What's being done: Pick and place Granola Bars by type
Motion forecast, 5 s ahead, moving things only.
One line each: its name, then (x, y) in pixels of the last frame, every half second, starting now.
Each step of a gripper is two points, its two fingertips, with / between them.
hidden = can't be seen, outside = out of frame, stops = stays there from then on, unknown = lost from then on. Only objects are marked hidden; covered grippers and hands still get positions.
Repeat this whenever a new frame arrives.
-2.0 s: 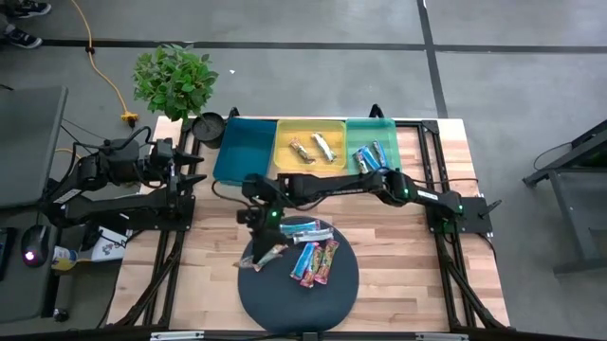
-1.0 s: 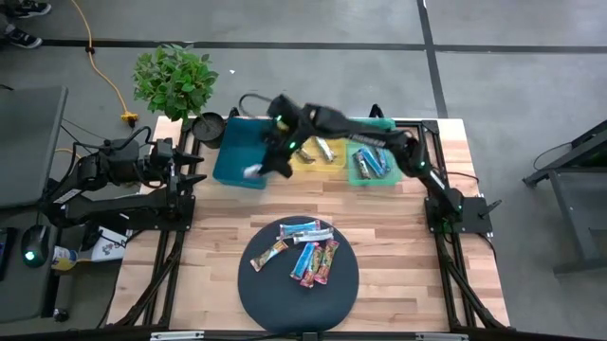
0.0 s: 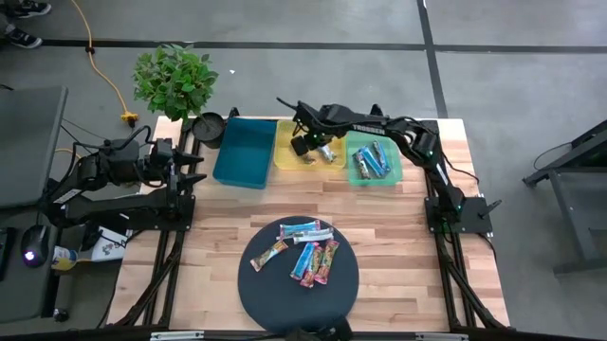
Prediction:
robot's right gripper: (311, 145)/(315, 143) (305, 152)/(308, 150) (304, 153)/(308, 151) (301, 153)/(309, 148) (301, 130)/(308, 123) (292, 129)/(297, 120) (282, 174)/(284, 162) (283, 220)/(285, 206) (284, 247)/(288, 236) (269, 244)/(270, 230) (262, 247)/(261, 233)

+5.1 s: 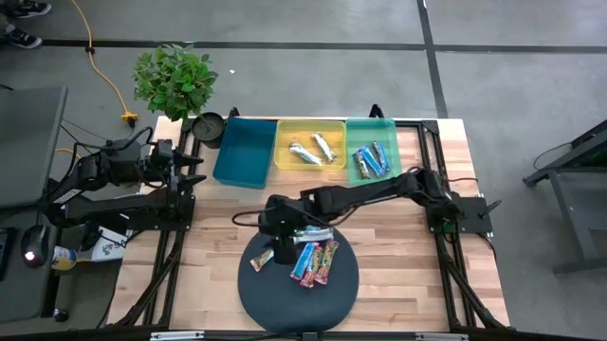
brown and gold granola bar: (269, 255) (269, 255) (269, 255) (269, 255) (269, 255) (269, 255) (269, 255) (268, 254) (266, 252) (263, 250) (255, 227)
robot's right gripper: (264, 246)/(263, 233) (262, 245)/(261, 232) (272, 256)/(268, 245) (269, 250)/(263, 239) (270, 251)/(264, 240) (273, 260)/(266, 250) (274, 258)/(269, 248) (274, 259)/(269, 249) (273, 259)/(270, 251) (272, 257)/(271, 254) (259, 235)/(258, 231)

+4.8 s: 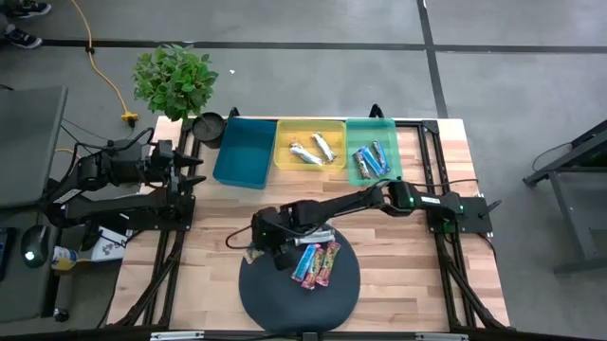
brown and gold granola bar: (262, 249) (246, 193) (285, 149) (303, 138) (313, 136) (319, 143) (321, 146) stops
robot's right gripper: (265, 250)/(264, 246) (253, 197)/(253, 193) (276, 135)/(278, 132) (308, 116)/(311, 114) (307, 133)/(309, 131) (309, 143)/(312, 141) (310, 146)/(313, 144) (309, 148)/(313, 146) (291, 158)/(297, 151) (293, 170)/(296, 161) (307, 211)/(309, 199)

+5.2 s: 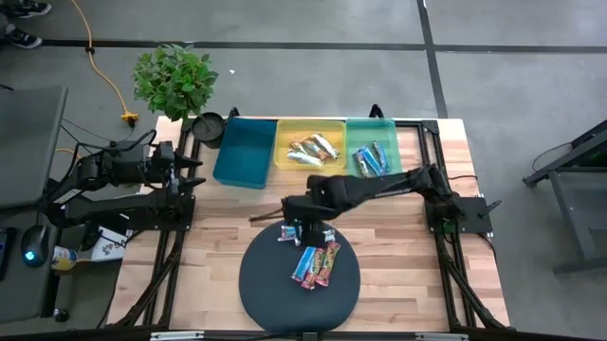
silver-white granola bar: (314, 238) hidden hidden hidden hidden (314, 238) (314, 238) (313, 238) (313, 238) (313, 237) (299, 241)
robot's right gripper: (308, 219)/(309, 207) (320, 240)/(322, 229) (330, 246)/(331, 235) (340, 238)/(344, 228) (329, 252)/(329, 241) (321, 241)/(321, 230) (322, 242)/(322, 232) (320, 243)/(320, 233) (321, 243)/(322, 234) (322, 242)/(322, 237) (314, 243)/(314, 237)

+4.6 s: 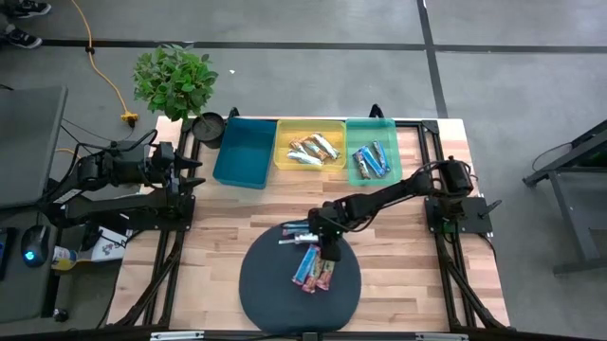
silver-white granola bar: (313, 237) (295, 242) (278, 242) (269, 212) (272, 162) (297, 128) (307, 125) (314, 130) (316, 144) (316, 152) (317, 153)
robot's right gripper: (321, 243)/(321, 238) (312, 244)/(312, 239) (284, 250)/(283, 247) (273, 223)/(272, 221) (275, 166)/(274, 163) (297, 135)/(299, 133) (312, 128)/(315, 125) (323, 134)/(326, 131) (329, 148)/(331, 145) (329, 151)/(331, 148) (324, 157)/(329, 151)

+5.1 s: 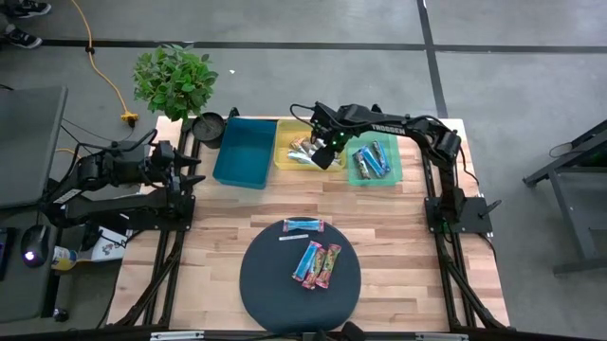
robot's right gripper: (323, 159)/(328, 153) (318, 148)/(323, 141) (299, 188)/(300, 178) (297, 222)/(298, 211) (299, 233)/(299, 223) (300, 231)/(300, 222) (299, 227)/(299, 214) (301, 231)/(300, 217) (302, 235)/(302, 221) stops

